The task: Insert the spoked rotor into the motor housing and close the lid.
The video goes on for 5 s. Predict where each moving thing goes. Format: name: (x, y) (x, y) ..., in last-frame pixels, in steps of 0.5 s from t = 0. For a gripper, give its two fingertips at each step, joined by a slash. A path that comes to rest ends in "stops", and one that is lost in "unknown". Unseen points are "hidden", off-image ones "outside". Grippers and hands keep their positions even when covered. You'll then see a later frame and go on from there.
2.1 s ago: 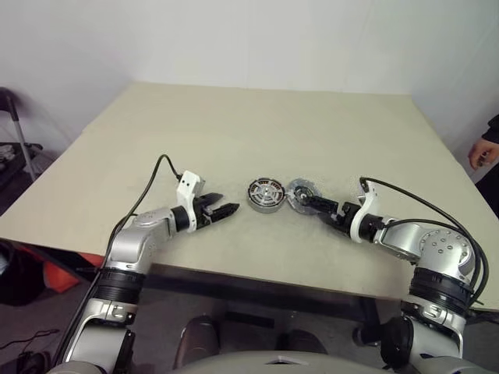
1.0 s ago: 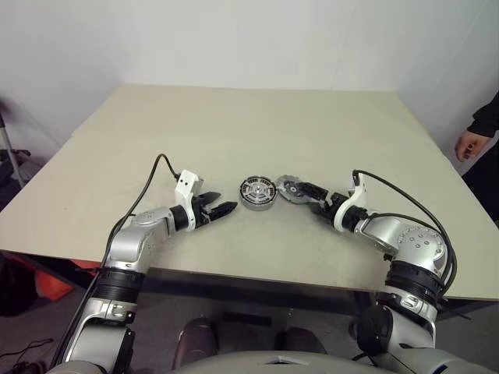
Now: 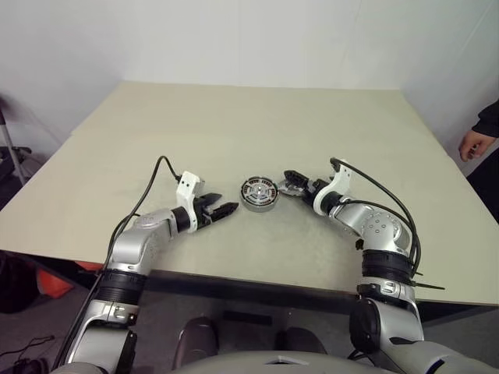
round grey lid: (292, 187) (276, 188) (259, 191) (258, 192) (259, 192) (260, 191) (261, 190) (260, 191) stops
left gripper: (239, 203)/(222, 196) (238, 205)/(222, 196) (237, 204)/(220, 196) (236, 204)/(220, 196) (235, 205)/(218, 196) (234, 203)/(217, 195) (232, 202)/(216, 194) (232, 200)/(215, 193) (232, 200)/(215, 193) (239, 194)/(227, 193) (245, 187)/(239, 193)
right gripper: (284, 172)/(291, 190) (270, 173)/(283, 179) (254, 176)/(275, 168) (245, 192)/(265, 175) (246, 195)/(263, 178) (248, 192)/(265, 177) (249, 189)/(267, 176) (248, 191)/(265, 177) (246, 193)/(264, 178) (247, 195)/(264, 179) (248, 197)/(264, 180)

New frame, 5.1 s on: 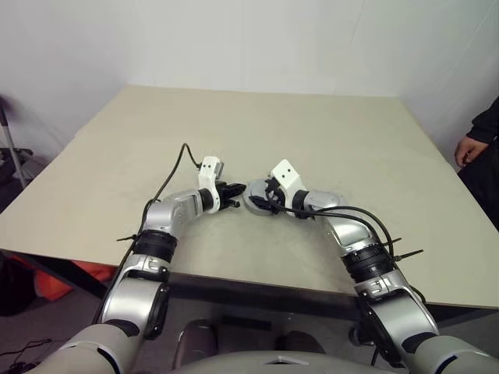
round grey lid: (262, 195) (262, 195) (260, 195) (261, 195) (261, 195) (262, 195) (264, 197) (263, 197) (263, 197) (261, 194) (258, 185)
left gripper: (246, 186)/(241, 192) (249, 188)/(242, 195) (258, 186)/(251, 195) (247, 187)/(241, 194) (250, 188)/(245, 196) (251, 187)/(245, 196) (254, 185)/(248, 195) (253, 187)/(247, 196) (252, 187)/(246, 196) (249, 188)/(243, 196) (242, 184)/(237, 192)
right gripper: (249, 197)/(264, 181) (248, 197)/(264, 181) (248, 197)/(264, 181) (247, 197)/(264, 181) (247, 196)/(264, 181) (247, 197)/(264, 181) (246, 200)/(264, 181) (272, 185)/(286, 182) (277, 188)/(293, 197) (263, 189)/(279, 202) (253, 180)/(267, 196)

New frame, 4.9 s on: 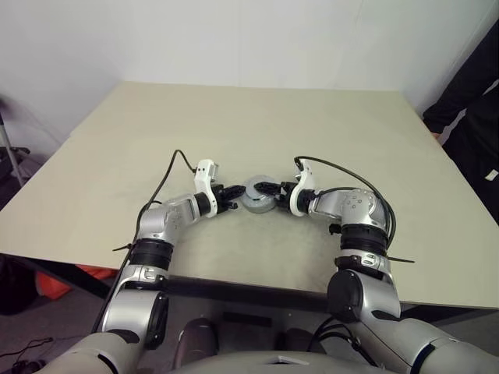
round grey motor housing: (259, 196) (253, 167) (247, 139) (236, 129) (232, 129) (230, 134) (231, 134) (212, 144) (161, 163) (150, 172) hidden
round grey lid: (259, 191) (253, 162) (247, 134) (236, 125) (232, 124) (230, 129) (231, 130) (212, 141) (161, 160) (150, 169) hidden
left gripper: (246, 188)/(239, 196) (228, 167)/(225, 177) (211, 146)/(211, 159) (207, 127)/(215, 147) (219, 121)/(227, 147) (223, 121)/(226, 147) (224, 121)/(226, 147) (209, 133)/(209, 155) (157, 151)/(159, 170) (132, 157)/(136, 177) (193, 140)/(175, 141)
right gripper: (253, 186)/(268, 201) (251, 156)/(263, 175) (248, 126)/(257, 149) (238, 116)/(249, 141) (233, 115)/(244, 140) (230, 120)/(242, 145) (231, 119)/(243, 145) (235, 111)/(246, 134) (246, 114)/(256, 136) (242, 117)/(253, 139) (261, 158)/(277, 146)

